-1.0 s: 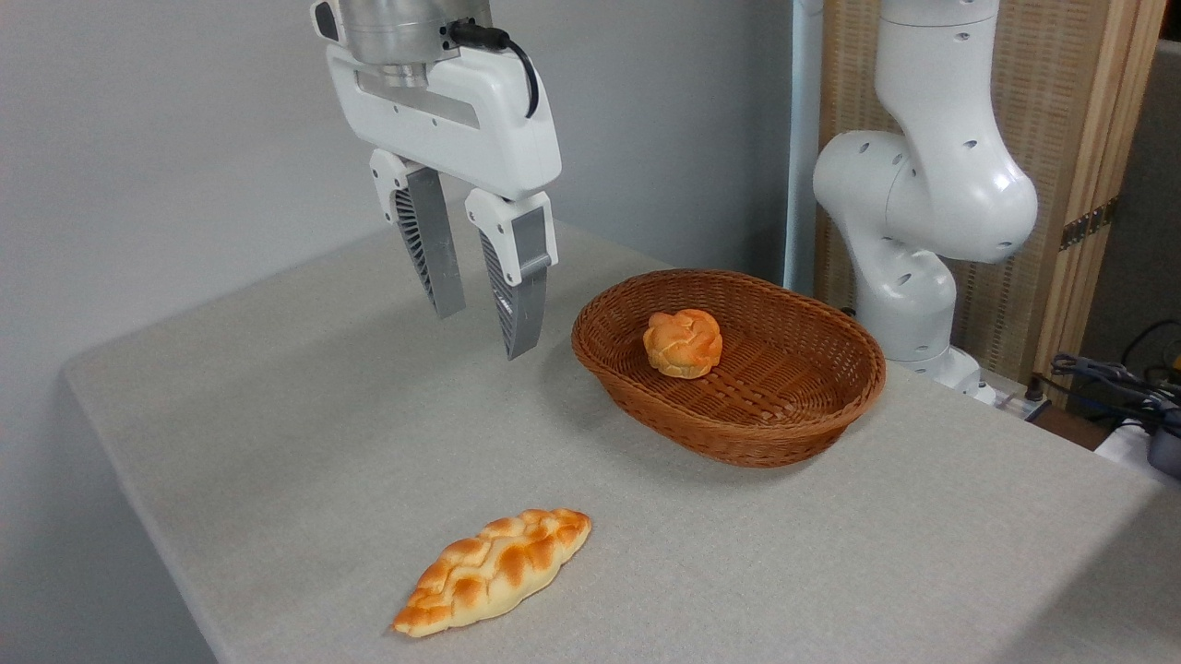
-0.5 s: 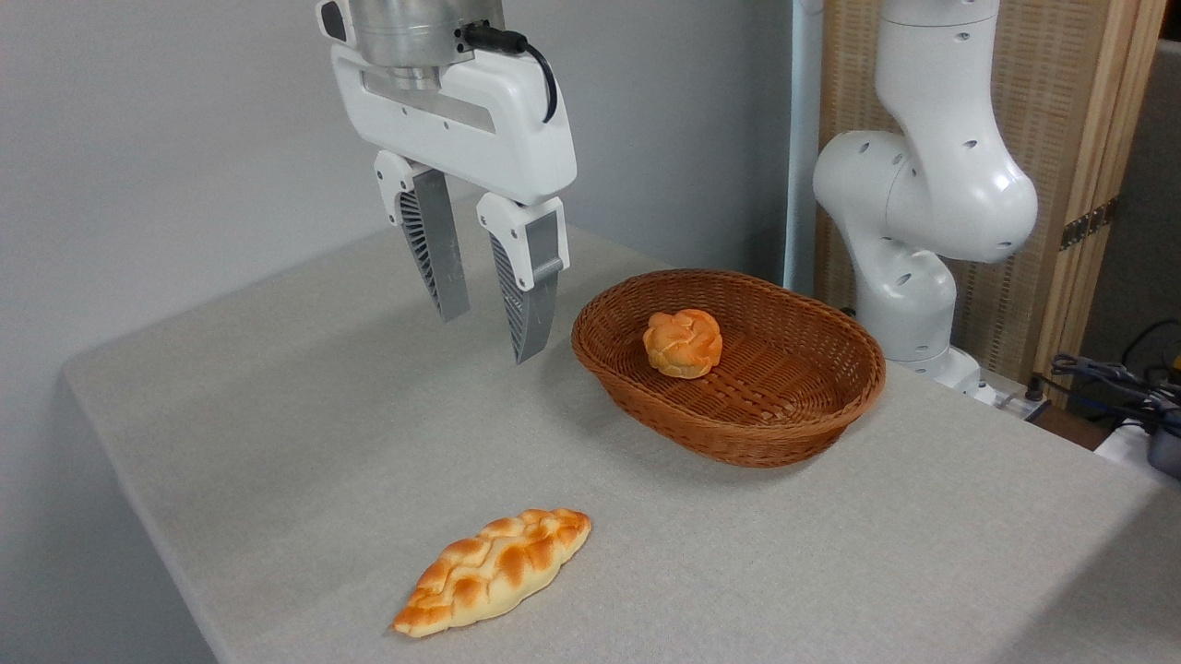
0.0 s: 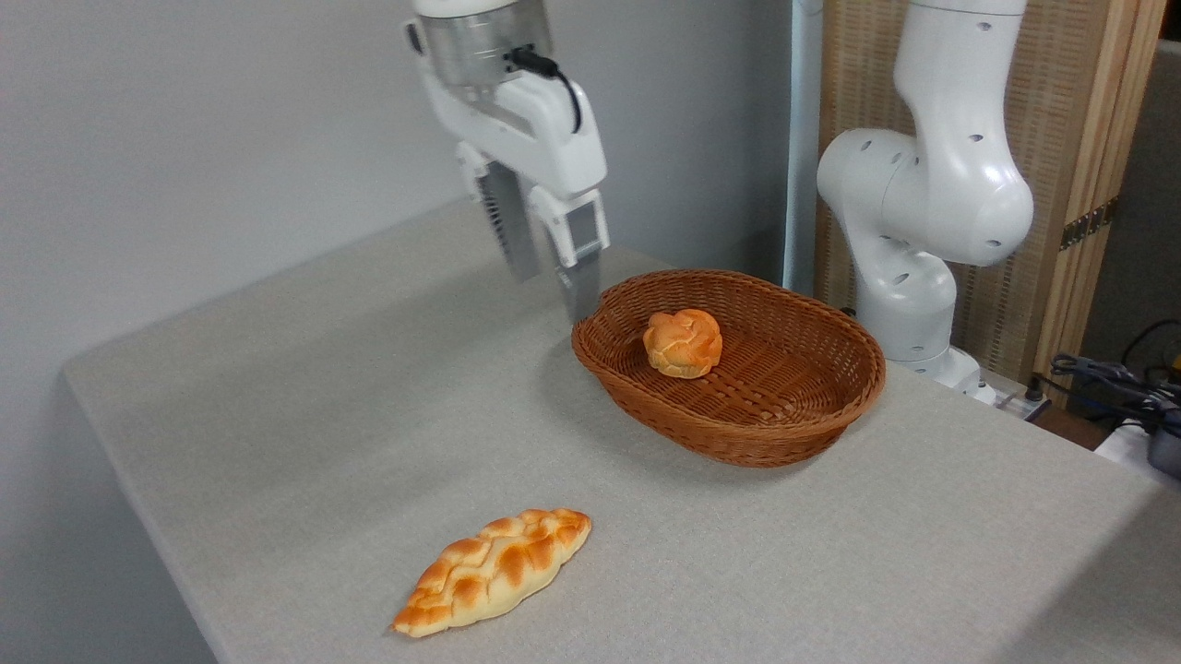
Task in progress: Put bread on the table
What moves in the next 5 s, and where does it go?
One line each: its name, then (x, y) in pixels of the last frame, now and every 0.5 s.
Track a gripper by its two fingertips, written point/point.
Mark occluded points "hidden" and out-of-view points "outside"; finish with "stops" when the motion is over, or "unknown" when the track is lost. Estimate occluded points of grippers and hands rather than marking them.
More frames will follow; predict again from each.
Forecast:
round bread roll: (683, 343) (683, 343) (683, 343) (683, 343) (685, 341) (678, 325) (655, 288) (509, 356) (465, 422) (459, 435) (454, 448)
robot gripper: (524, 278)/(583, 325) (579, 296)/(623, 338) (633, 314)/(664, 352) (678, 330)/(696, 363) (682, 336)/(696, 362) (676, 323)/(686, 343) (653, 280)/(661, 297) (507, 347)/(515, 365) (463, 415)/(471, 437) (452, 358)/(482, 393) (441, 301)/(493, 349)

